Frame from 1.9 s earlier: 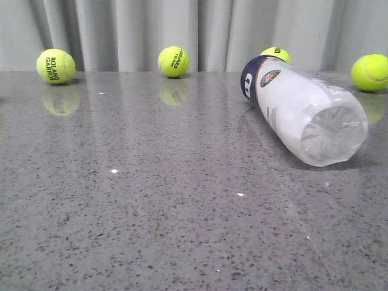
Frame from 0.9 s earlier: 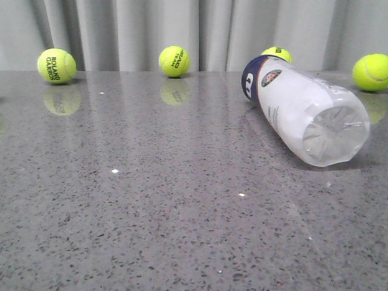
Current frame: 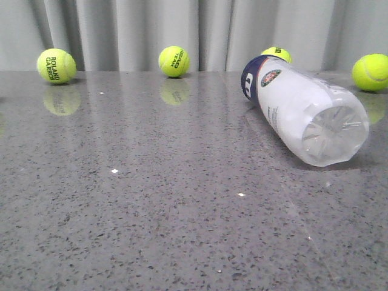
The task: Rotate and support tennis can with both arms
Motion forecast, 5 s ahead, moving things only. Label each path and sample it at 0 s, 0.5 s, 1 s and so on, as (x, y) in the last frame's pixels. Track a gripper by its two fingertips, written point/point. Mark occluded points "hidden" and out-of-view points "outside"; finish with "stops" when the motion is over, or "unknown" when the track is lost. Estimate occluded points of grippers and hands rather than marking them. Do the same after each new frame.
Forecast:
white and blue tennis can: (303, 109) (303, 109) (303, 109) (303, 109) (303, 109) (303, 109) (301, 109) (300, 110) (280, 76) (225, 49) (190, 65)
right gripper: outside outside outside outside outside (258, 79)/(323, 85) (249, 97)/(312, 99) (250, 99)/(306, 100) (231, 70)/(277, 66) (193, 59)/(219, 51) (171, 86)/(185, 76)

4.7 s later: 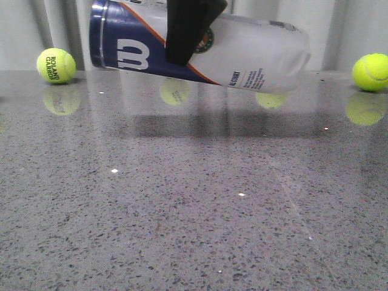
white and blue tennis can: (198, 45) (184, 78) (184, 101) (184, 104) (184, 105) (185, 111) (186, 113) (185, 110) stops
right gripper: (176, 64)/(193, 56) (169, 101)/(180, 90) (169, 123)/(177, 110) (169, 126)/(177, 112) (166, 86)/(174, 74) (159, 24)/(169, 16) outside (371, 9)/(382, 2) outside outside outside

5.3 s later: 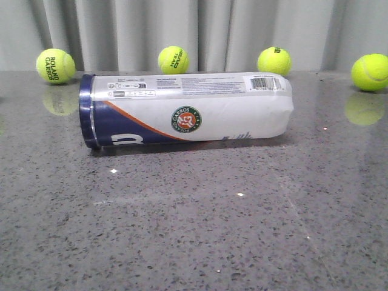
white and blue tennis can: (184, 109) (185, 111) (185, 111) (185, 110) (185, 110) (186, 110) (187, 109) (189, 91) (177, 44) (142, 5) (112, 31)
left gripper: outside outside outside outside (105, 60)/(86, 111) (133, 65)/(116, 111) (155, 67)/(143, 103) (156, 54)/(153, 64) (152, 18)/(150, 28) outside outside

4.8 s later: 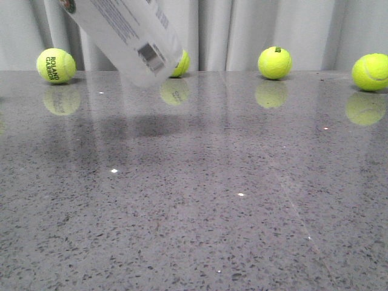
white and blue tennis can: (109, 13) (115, 58) (135, 51) (161, 50) (182, 52) (196, 52) (200, 52) stops

